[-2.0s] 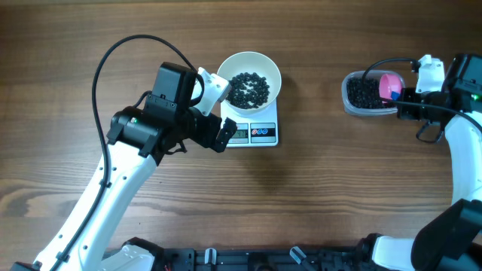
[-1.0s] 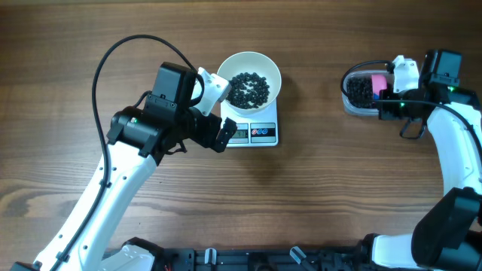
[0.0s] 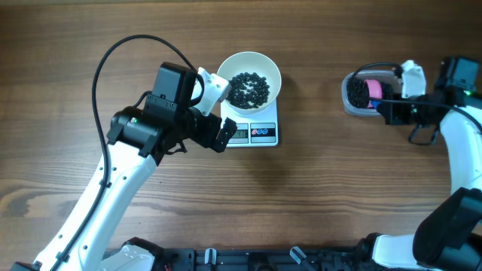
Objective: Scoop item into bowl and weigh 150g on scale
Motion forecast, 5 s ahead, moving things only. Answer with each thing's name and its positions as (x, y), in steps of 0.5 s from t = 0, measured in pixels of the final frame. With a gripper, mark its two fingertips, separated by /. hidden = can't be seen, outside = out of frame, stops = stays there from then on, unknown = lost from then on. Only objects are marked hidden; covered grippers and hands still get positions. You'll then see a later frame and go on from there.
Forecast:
pink scoop with blue handle: (374, 92) (369, 96) (370, 96) (378, 93) (390, 86) (375, 74) (353, 60) (301, 57) (261, 60) (261, 54) (266, 50)
robot's right gripper: (379, 108)/(381, 108) (378, 110)/(379, 110) (381, 109)/(382, 109) (390, 105)/(391, 106) (409, 102)/(409, 103) (414, 92)/(414, 93) (374, 81)/(374, 82) (315, 67)/(315, 67) (283, 74)/(284, 73) (282, 70)/(283, 70) (289, 64)/(290, 63)

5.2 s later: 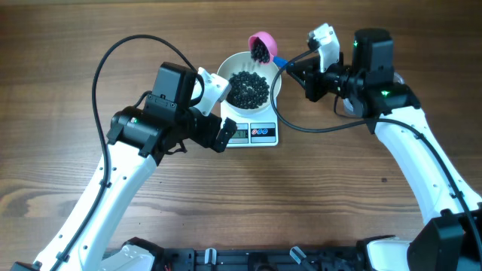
pink scoop with blue handle: (267, 50) (266, 52) (264, 53) (260, 55) (279, 43) (358, 31) (385, 82) (383, 86) (379, 88) (375, 90) (372, 92)
robot's right gripper: (291, 68)/(292, 68) (285, 72)/(286, 71) (288, 70)/(289, 69) (279, 75)/(281, 74) (286, 61)/(287, 61) (378, 63)/(380, 62) (392, 99)/(394, 98) (390, 104)/(392, 103) (380, 107)/(381, 107) (375, 109)/(377, 109) (386, 111)/(387, 111)

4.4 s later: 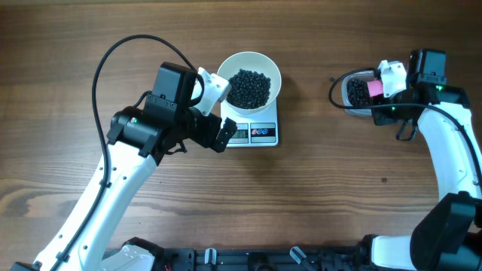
pink scoop with blue handle: (376, 90) (373, 91) (370, 93) (368, 95) (368, 93) (367, 93) (377, 93) (387, 88) (385, 75) (338, 63) (280, 57)
robot's right gripper: (377, 109)/(379, 108) (385, 110)/(386, 110) (382, 111)/(384, 111) (376, 107)/(378, 107) (381, 105)/(382, 105) (379, 106)/(380, 106) (393, 107)/(394, 107) (405, 103)/(406, 104) (412, 93)/(412, 94) (363, 82)/(363, 83) (305, 72)/(305, 72)

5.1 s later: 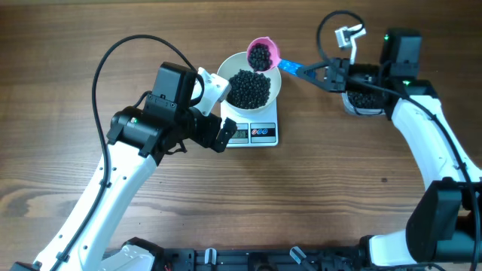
pink scoop with blue handle: (269, 56) (257, 60) (263, 50) (260, 53) (260, 53) (261, 53) (261, 53) (262, 52) (262, 52) (261, 47) (331, 2)
robot's right gripper: (300, 72)/(300, 72) (282, 74)/(283, 73) (290, 64)/(291, 64) (284, 71)/(285, 70) (285, 70)/(286, 69) (285, 70)/(286, 69) (285, 70)/(286, 68) (288, 69)/(289, 67) (287, 69)/(288, 67) (286, 64)/(288, 62) (356, 21)/(358, 20)

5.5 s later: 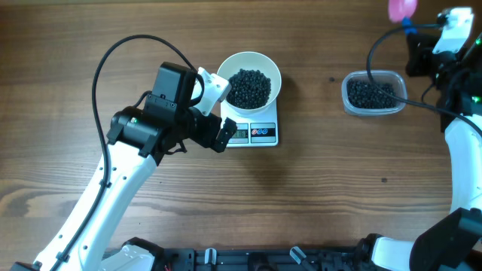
pink scoop with blue handle: (403, 11) (385, 38) (398, 50) (392, 59) (390, 67) (387, 80) (386, 92) (383, 94) (375, 92) (371, 93) (369, 94)
robot's right gripper: (410, 37)/(412, 37) (398, 60)/(399, 60) (407, 72)/(408, 72) (401, 78)/(403, 78) (400, 84)/(402, 84) (395, 96)/(397, 97) (396, 104)/(398, 104) (394, 106)/(396, 106) (375, 106)/(377, 106) (376, 108)/(377, 108) (372, 108)/(373, 108)

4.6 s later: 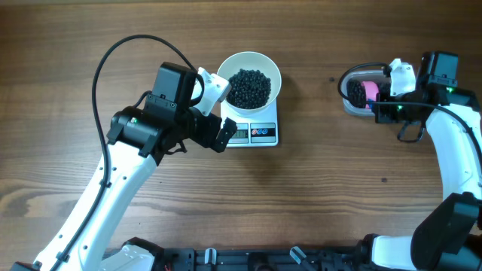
pink scoop with blue handle: (371, 93) (369, 94) (366, 94) (365, 94) (365, 95) (365, 95) (370, 92) (371, 88) (365, 64) (326, 44) (290, 46)
robot's right gripper: (374, 108)/(376, 108) (371, 108)/(373, 108) (370, 108)/(372, 108) (373, 108)/(375, 108) (373, 106)/(374, 107) (374, 107)/(375, 107) (387, 107)/(388, 107) (388, 102)/(389, 102) (384, 85)/(384, 85) (352, 62)/(353, 63) (315, 65)/(316, 65)

